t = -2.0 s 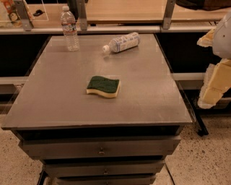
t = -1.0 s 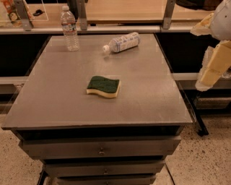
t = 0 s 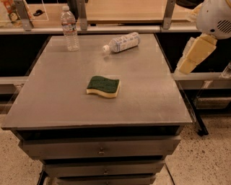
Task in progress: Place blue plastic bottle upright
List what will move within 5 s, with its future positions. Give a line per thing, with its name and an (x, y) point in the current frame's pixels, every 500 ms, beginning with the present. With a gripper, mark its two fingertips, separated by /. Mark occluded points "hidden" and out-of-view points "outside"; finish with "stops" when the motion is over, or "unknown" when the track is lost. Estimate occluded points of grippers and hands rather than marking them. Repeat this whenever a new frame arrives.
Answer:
robot gripper with yellow fingers: (178, 75)/(187, 18) (170, 76)/(181, 23) (165, 69)/(179, 23) (160, 68)/(168, 23) (154, 66)/(157, 23) (150, 64)/(147, 23) (148, 61)/(142, 21) (148, 58)/(140, 16) (145, 58)/(133, 18) (141, 58)/(125, 20) (139, 56)/(122, 20)

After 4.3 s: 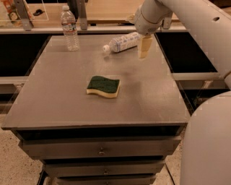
clear plastic bottle with blue and white label: (122, 43) (122, 43) (122, 43) (122, 43) (122, 43) (122, 43) (122, 43) (122, 43) (122, 43) (126, 44) (129, 45)
robot gripper with yellow fingers: (142, 59)/(126, 20) (139, 57)/(123, 20) (137, 55)/(119, 20) (135, 54)/(116, 21) (134, 56)/(114, 24) (133, 58)/(112, 27) (133, 59)/(112, 29) (134, 59)/(112, 31) (132, 59)/(113, 36) (132, 57)/(116, 37) (132, 55)/(119, 38)

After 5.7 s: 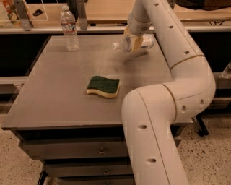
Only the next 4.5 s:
clear plastic bottle with blue and white label: (134, 43) (138, 44) (141, 41) (144, 36) (146, 31) (143, 38) (135, 45) (131, 50) (129, 50) (128, 51)
robot gripper with yellow fingers: (134, 51)/(124, 38) (136, 50)/(128, 37) (138, 46)/(133, 33) (140, 40)/(137, 27) (141, 34)/(142, 21) (140, 39)/(142, 27) (134, 47)/(136, 35) (129, 52)/(132, 39) (127, 53)/(130, 40) (126, 54)/(129, 41)

